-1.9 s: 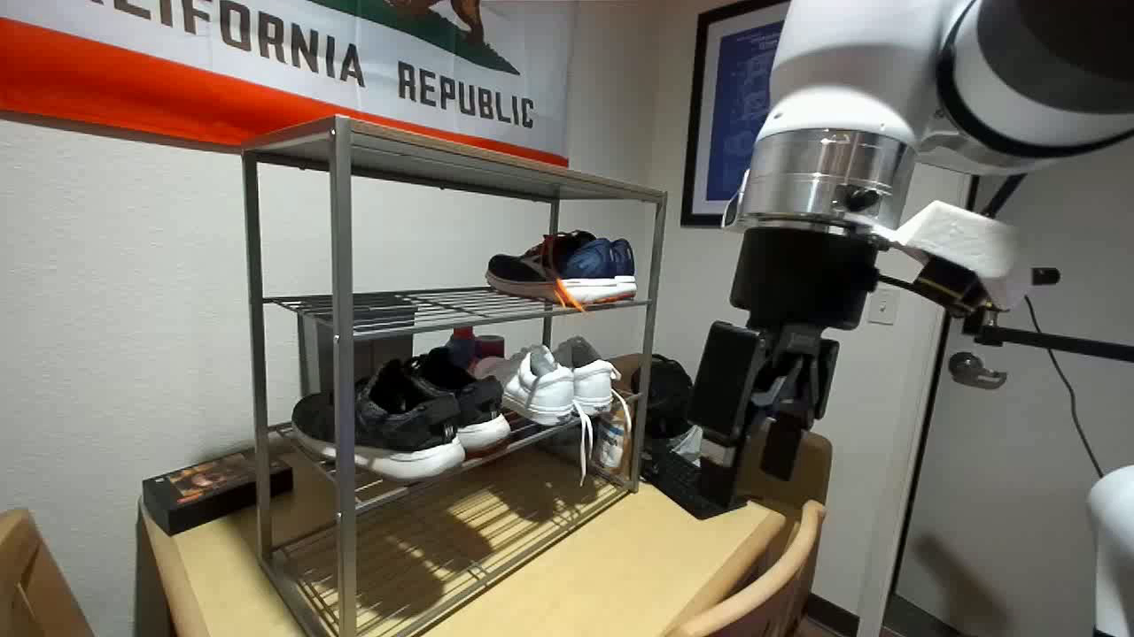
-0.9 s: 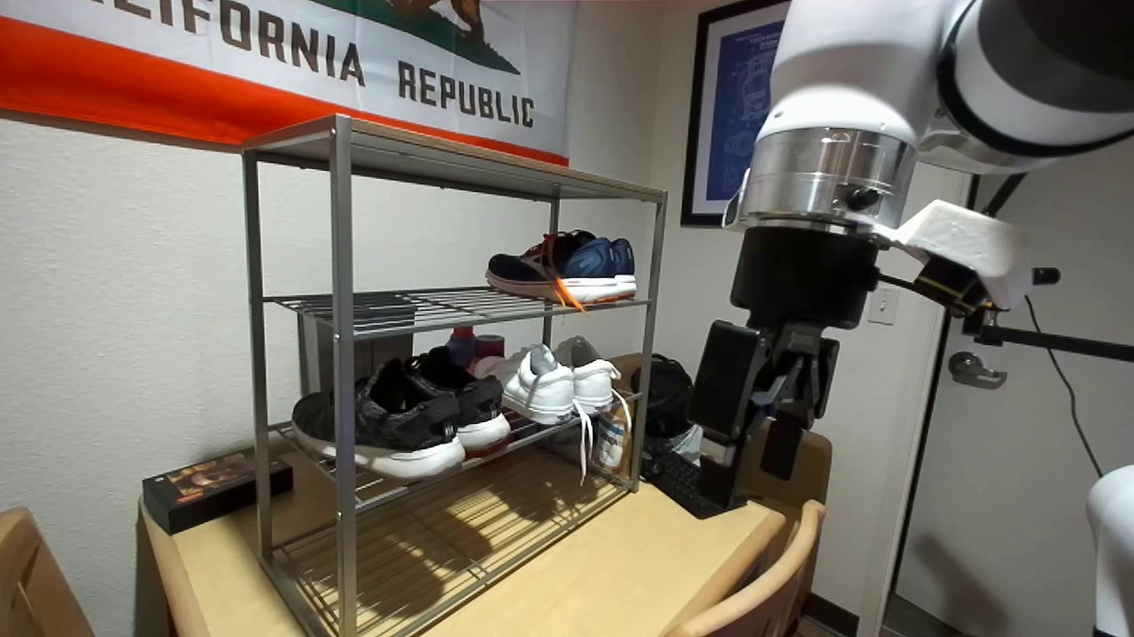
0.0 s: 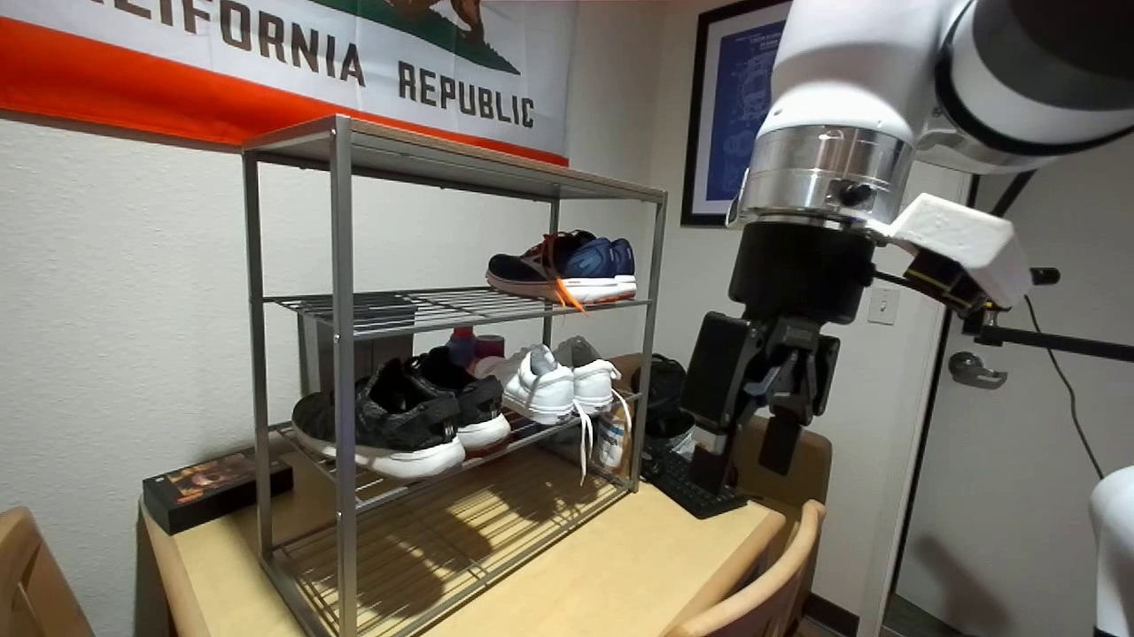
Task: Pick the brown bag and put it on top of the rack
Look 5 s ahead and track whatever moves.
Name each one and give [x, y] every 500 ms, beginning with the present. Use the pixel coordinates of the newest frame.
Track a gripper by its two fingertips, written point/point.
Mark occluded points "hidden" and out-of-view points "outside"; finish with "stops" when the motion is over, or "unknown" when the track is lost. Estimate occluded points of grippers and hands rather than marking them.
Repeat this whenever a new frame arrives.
gripper: [769, 470]/[708, 487] [773, 443]/[691, 424] [808, 479]/[727, 451] [824, 489]/[744, 456] [819, 472]/[740, 436] [835, 396]/[772, 358] [839, 365]/[788, 333] [825, 359]/[775, 330] [758, 315]/[717, 292] [739, 308]/[705, 293] [747, 315]/[712, 305]

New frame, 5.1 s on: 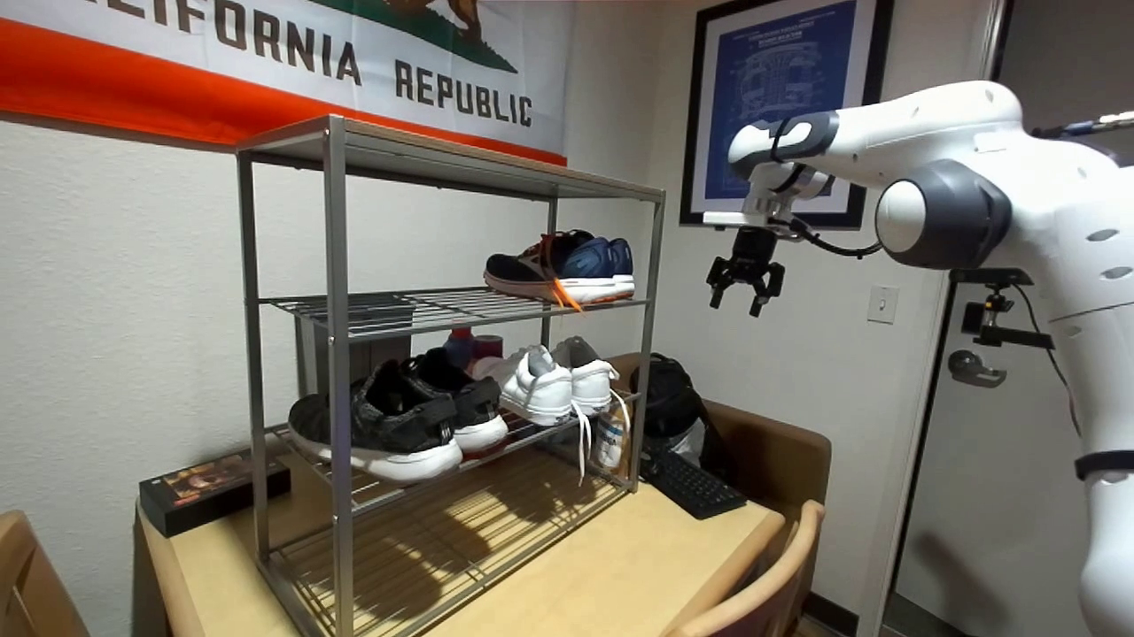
gripper: [750, 316]/[713, 308] [776, 318]/[734, 315] [771, 319]/[729, 315] [745, 330]/[707, 322] [739, 347]/[702, 338] [743, 350]/[705, 346] [751, 349]/[714, 352] [740, 353]/[704, 353] [707, 358]/[672, 356] [697, 365]/[663, 362] [685, 369]/[652, 363]

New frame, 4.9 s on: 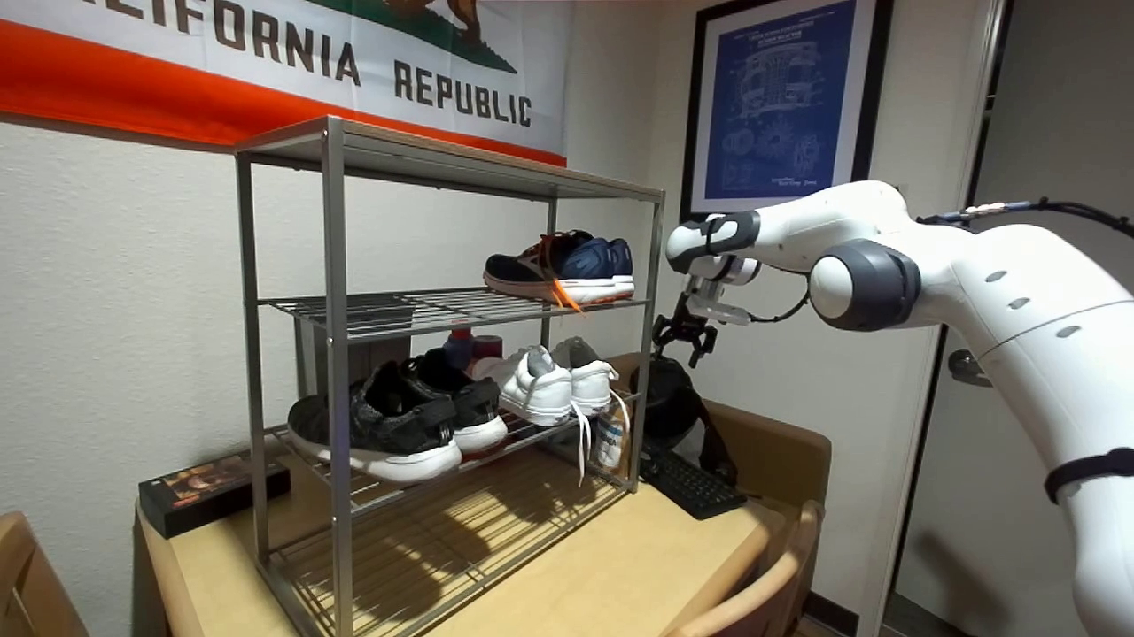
gripper: [689, 366]/[656, 360] [677, 378]/[645, 371] [668, 381]/[638, 371] [665, 389]/[635, 378] [657, 392]/[629, 379] [656, 392]/[627, 379] [658, 390]/[630, 377] [654, 386]/[627, 371] [649, 392]/[622, 376] [646, 395]/[618, 380] [645, 400]/[617, 385]

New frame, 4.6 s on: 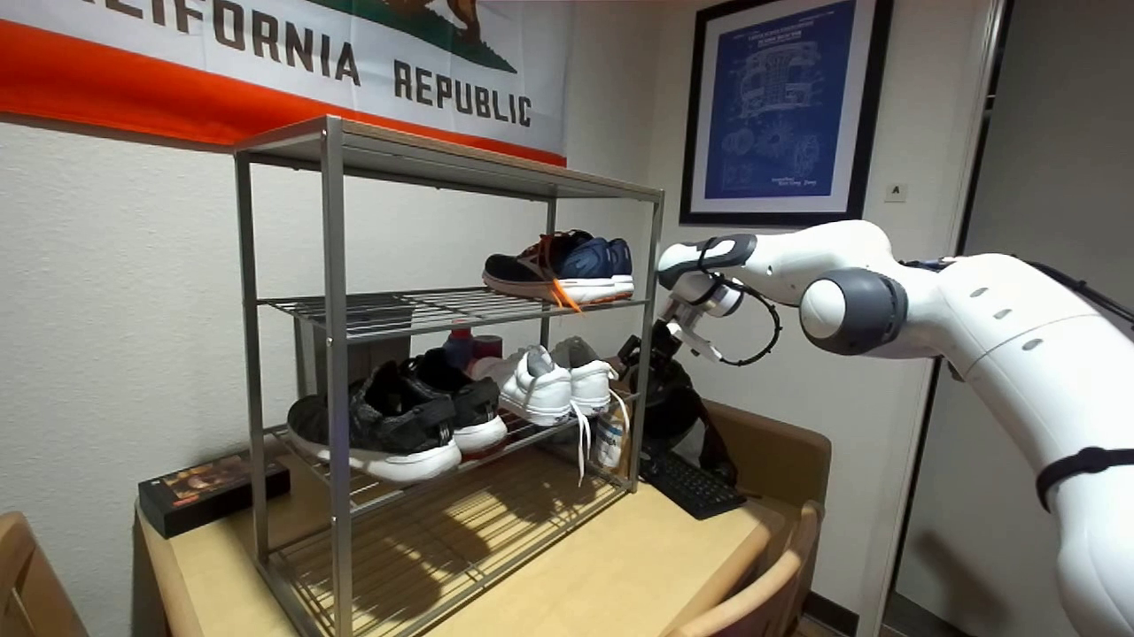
brown paper bag: [610, 428] [610, 428] [611, 428] [612, 427] [617, 423] [647, 378] [664, 327] [673, 291] [677, 255] stops
gripper: [646, 397]/[618, 381] [644, 401]/[617, 385] [636, 401]/[620, 393] [628, 398]/[628, 397] [631, 389]/[631, 389] [652, 342]/[651, 342] [671, 298]/[670, 298] [682, 261]/[681, 261] [685, 225]/[685, 224] [684, 209]/[684, 209] [680, 215]/[679, 215]

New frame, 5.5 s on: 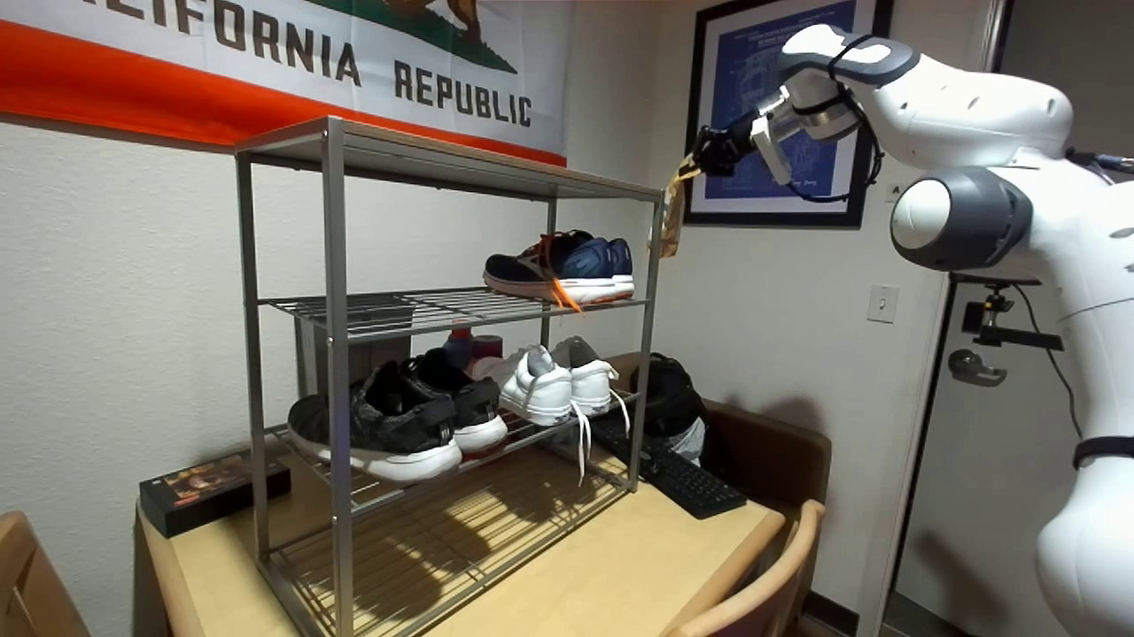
brown paper bag: [670, 211] [691, 182] [672, 152] [667, 131] [664, 118] [664, 117] [661, 110] [662, 111] [654, 117] [644, 115] [639, 104]
gripper: [680, 174]/[679, 174] [700, 142]/[699, 142] [684, 113]/[683, 112] [674, 87]/[674, 86] [682, 65]/[682, 64] [688, 64]/[689, 63] [689, 52]/[689, 51] [687, 55]/[687, 54] [679, 65]/[679, 64] [666, 64]/[666, 63] [662, 48]/[662, 47]

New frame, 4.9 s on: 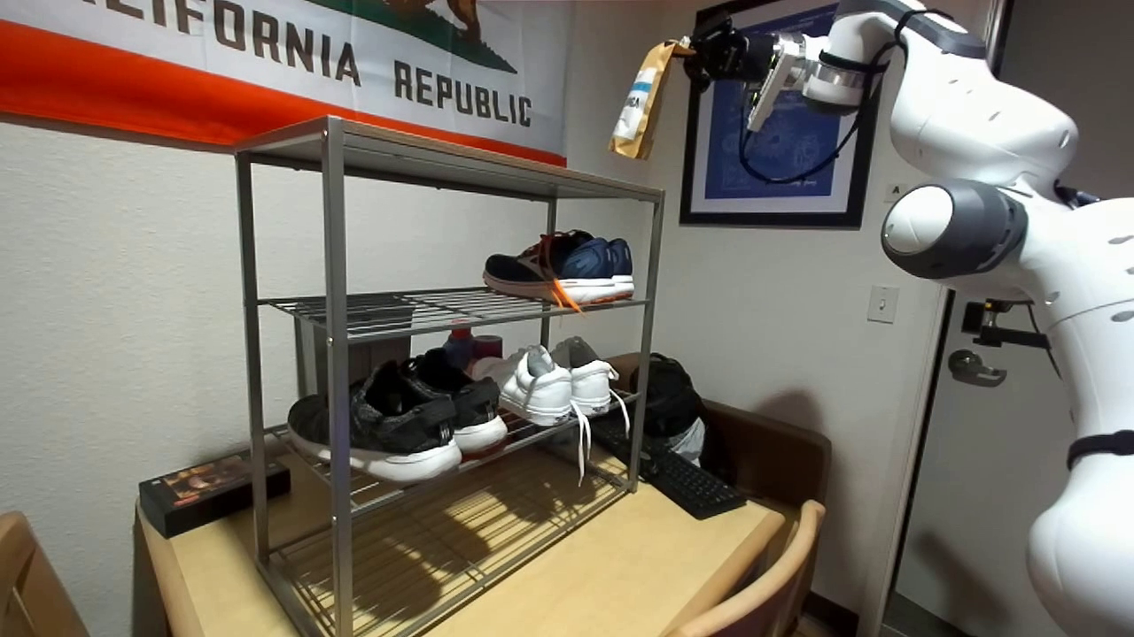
brown paper bag: [641, 103] [625, 115] [615, 124] stops
gripper: [663, 48]/[663, 47] [643, 61]/[643, 60] [632, 69]/[632, 68] [631, 78]/[631, 77] [629, 80]/[630, 75] [628, 94]/[630, 59] [651, 84]/[656, 31] [689, 54]/outside [697, 65]/[705, 10] [700, 91]/[702, 39] [694, 125]/[687, 80]

